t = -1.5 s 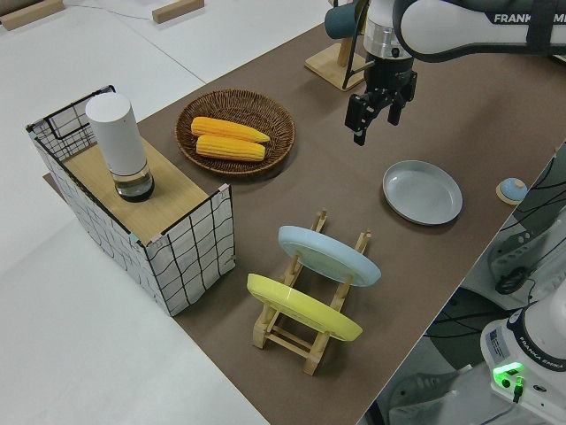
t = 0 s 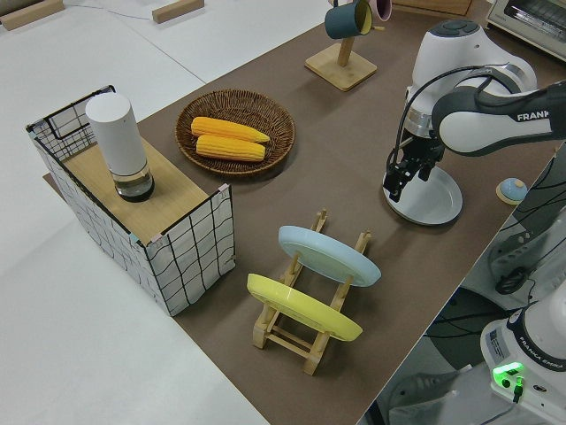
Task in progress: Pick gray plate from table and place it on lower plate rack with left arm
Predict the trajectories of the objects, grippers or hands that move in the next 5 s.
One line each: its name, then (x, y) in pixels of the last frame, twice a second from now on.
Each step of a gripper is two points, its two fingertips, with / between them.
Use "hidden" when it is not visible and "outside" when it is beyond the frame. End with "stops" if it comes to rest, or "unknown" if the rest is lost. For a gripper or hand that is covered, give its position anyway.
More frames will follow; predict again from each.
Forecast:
gray plate: (422, 192) (422, 192) (422, 192) (422, 192) (427, 191) (431, 189) (433, 168) (435, 148) (439, 126) (445, 102) (433, 115)
black robot gripper: (394, 199)/(423, 179) (394, 206)/(422, 186) (394, 213)/(422, 193) (395, 219)/(421, 200) (399, 216)/(414, 205) (403, 212)/(407, 208) (405, 192)/(409, 188) (407, 173)/(411, 168) (410, 151)/(414, 147) (414, 127)/(418, 122) (404, 131)/(408, 126)

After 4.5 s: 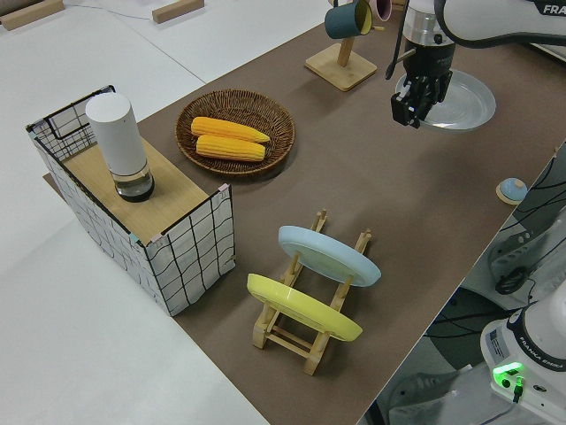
gray plate: (446, 101) (434, 114) (422, 127) (413, 149) (405, 171) (395, 192) (380, 207) (374, 212) (367, 217) (361, 217) (354, 216)
black robot gripper: (415, 127)/(419, 121) (405, 131)/(409, 126) (394, 135)/(399, 130) (393, 148)/(397, 144) (392, 161)/(394, 159) (388, 174)/(390, 173) (377, 187)/(379, 186) (370, 192)/(372, 191) (363, 197)/(365, 197) (356, 181)/(359, 191) (348, 165)/(353, 185)

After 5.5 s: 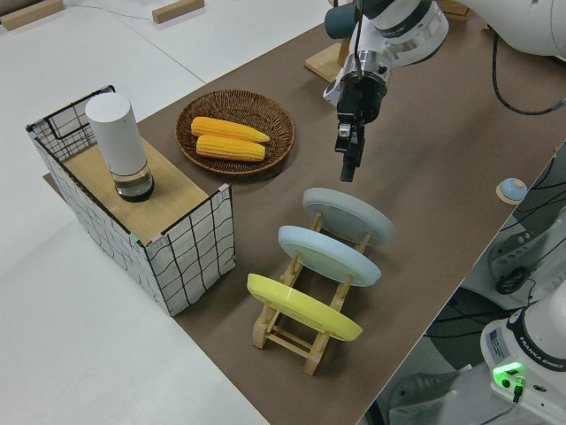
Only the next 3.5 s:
black robot gripper: (341, 151)/(347, 180) (347, 126)/(354, 145) (346, 100)/(363, 108) (343, 75)/(371, 70) (341, 50)/(379, 33) (349, 61)/(385, 45) (355, 72)/(390, 57) (358, 79)/(393, 64)

